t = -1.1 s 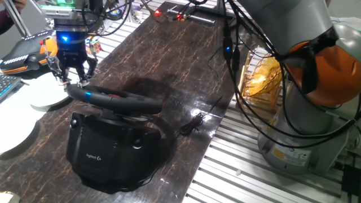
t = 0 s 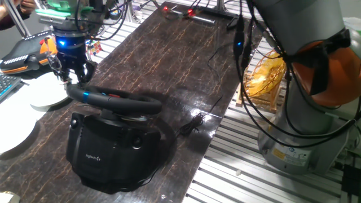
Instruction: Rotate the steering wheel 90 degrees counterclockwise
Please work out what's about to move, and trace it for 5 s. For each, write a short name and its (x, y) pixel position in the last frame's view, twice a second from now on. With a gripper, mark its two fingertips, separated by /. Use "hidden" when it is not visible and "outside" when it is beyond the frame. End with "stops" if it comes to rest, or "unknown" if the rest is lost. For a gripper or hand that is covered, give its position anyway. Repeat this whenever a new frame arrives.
gripper: (69, 89)/(79, 91) (69, 89)/(78, 91) (63, 90)/(73, 92) (62, 93)/(73, 95) (64, 94)/(74, 96) (64, 93)/(75, 94) (65, 87)/(75, 89) (66, 88)/(77, 89) (65, 88)/(77, 90) (58, 83)/(84, 87) (60, 69)/(89, 72)

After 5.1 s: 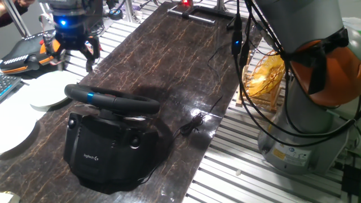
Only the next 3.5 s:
gripper: (63, 67)/(89, 70) (83, 59)/(95, 59) (98, 53)/(98, 53) (107, 52)/(107, 52) (111, 51)/(111, 51) stops

